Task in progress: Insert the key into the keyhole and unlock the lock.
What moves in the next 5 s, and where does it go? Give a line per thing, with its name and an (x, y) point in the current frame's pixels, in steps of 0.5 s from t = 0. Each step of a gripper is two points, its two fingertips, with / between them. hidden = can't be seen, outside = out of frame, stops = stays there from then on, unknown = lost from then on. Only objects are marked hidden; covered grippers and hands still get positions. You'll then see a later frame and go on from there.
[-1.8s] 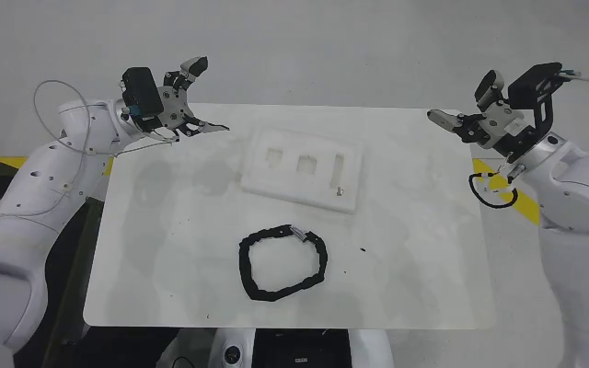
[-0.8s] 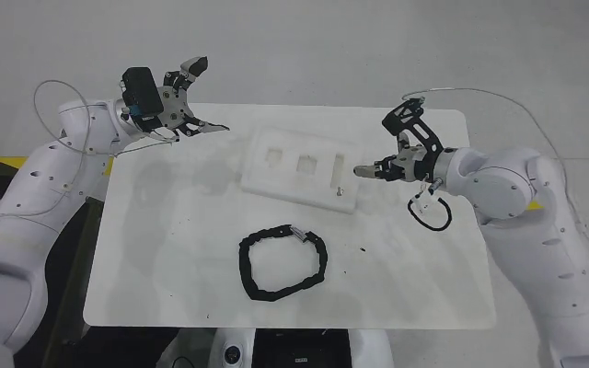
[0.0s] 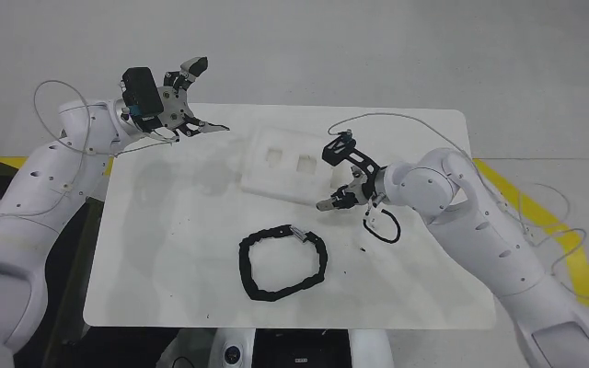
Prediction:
small metal key: hidden hidden (339, 191) (339, 190) (341, 183) (344, 175) (354, 168) (384, 157) stops
robot's left gripper: (204, 56)/(228, 131) (204, 56)/(228, 131) (204, 56)/(228, 131) (204, 56)/(228, 131) (204, 56)/(228, 131) (204, 56)/(228, 131) (204, 56)/(228, 131) (204, 56)/(228, 131) (258, 101)/(262, 176) (299, 166)/(276, 228) (306, 193)/(269, 241)
robot's right gripper: (316, 210)/(350, 178) (314, 211)/(345, 183) (328, 197)/(336, 190) (335, 193)/(335, 192) (341, 182)/(342, 182) (339, 173)/(340, 173) (360, 164)/(360, 163) (389, 156)/(390, 155) stops

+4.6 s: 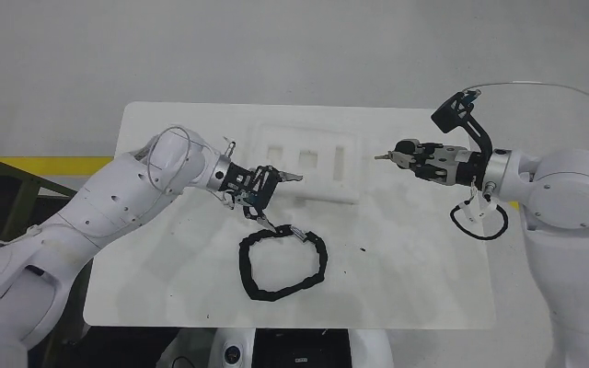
small metal key: (384, 157) (384, 157) (384, 157) (384, 157) (384, 157) (384, 157) (380, 160) (370, 166) (361, 172) (346, 177) (324, 182)
black chain lock: (283, 262) (283, 262) (283, 262) (283, 262) (283, 262) (283, 262) (283, 259) (284, 252) (285, 245) (286, 240) (284, 237)
robot's left gripper: (301, 174)/(274, 232) (308, 195)/(271, 242) (311, 197)/(274, 243) (311, 202)/(276, 248) (309, 207)/(277, 254) (307, 214)/(284, 250) (306, 222)/(292, 246) (301, 234)/(300, 235) (303, 214)/(303, 215) (293, 199)/(293, 201) (285, 191)/(286, 193)
robot's right gripper: (389, 156)/(390, 155) (389, 156)/(390, 155) (389, 156)/(390, 155) (389, 156)/(390, 155) (389, 156)/(390, 155) (389, 156)/(390, 155) (389, 156)/(390, 155) (389, 156)/(390, 155) (386, 158)/(387, 157) (341, 185)/(342, 185) (304, 195)/(305, 195)

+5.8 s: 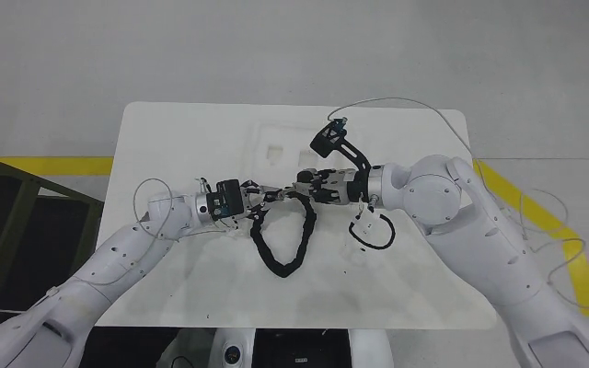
robot's right gripper: (294, 187)/(294, 186) (290, 193)/(290, 192) (292, 192)/(292, 191) (290, 190)/(290, 190) (288, 191)/(289, 190) (286, 193)/(287, 192) (283, 196)/(284, 195) (277, 197)/(282, 194) (274, 201)/(292, 188) (302, 193)/(303, 192) (300, 196)/(300, 195)

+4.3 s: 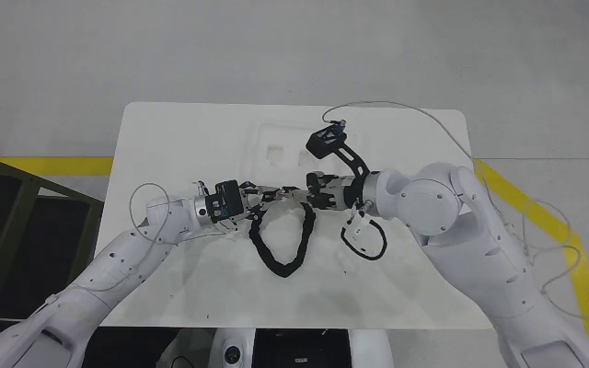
robot's right gripper: (290, 197)/(305, 187) (302, 195)/(302, 195) (296, 198)/(296, 198) (291, 199)/(291, 199) (286, 199)/(286, 199) (279, 200)/(279, 200) (272, 206)/(286, 194) (279, 208)/(294, 190) (295, 218)/(307, 181) (289, 227)/(301, 180) (289, 203)/(289, 202)

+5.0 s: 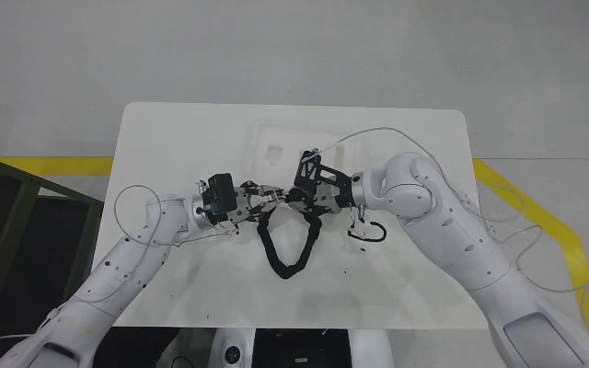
robot's left gripper: (284, 192)/(284, 194) (282, 186)/(285, 201) (281, 187)/(284, 201) (277, 180)/(284, 208) (278, 183)/(285, 212) (285, 183)/(290, 207) (284, 191)/(285, 198) (282, 191)/(283, 197) (278, 185)/(279, 191) (275, 181)/(276, 187) (276, 187)/(277, 193)
robot's right gripper: (289, 203)/(289, 202) (289, 202)/(290, 200) (288, 203)/(289, 201) (290, 200)/(290, 199) (291, 200)/(291, 198) (291, 201)/(291, 200) (292, 199)/(293, 197) (293, 209)/(299, 186) (284, 210)/(293, 192) (285, 201)/(292, 192) (291, 191)/(292, 190)

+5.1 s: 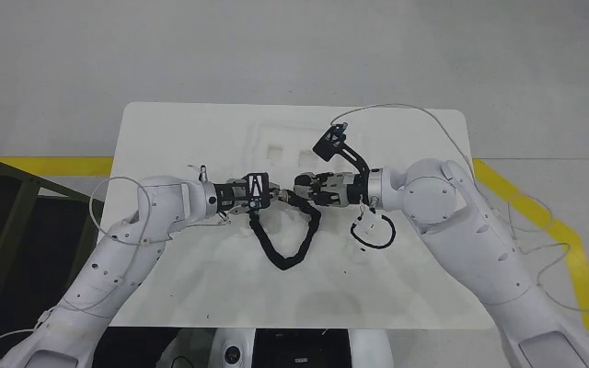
small metal key: (283, 195) (281, 192) (278, 193) (277, 192) (274, 193) (270, 194) (261, 193) (260, 196) (272, 190) (284, 185) (296, 179)
robot's left gripper: (278, 188)/(278, 194) (283, 185)/(283, 192) (284, 190)/(285, 196) (283, 189)/(284, 196) (281, 191)/(282, 198) (283, 187)/(285, 203) (277, 173)/(284, 218) (281, 183)/(285, 212) (286, 192)/(287, 198) (278, 188)/(279, 194) (277, 188)/(278, 194)
robot's right gripper: (292, 190)/(292, 190) (293, 214)/(309, 186) (287, 213)/(300, 182) (291, 199)/(291, 198) (291, 194)/(291, 193) (292, 194)/(292, 193) (292, 194)/(292, 193) (293, 193)/(293, 192) (296, 190)/(297, 189) (298, 192)/(299, 191) (295, 204)/(301, 183)

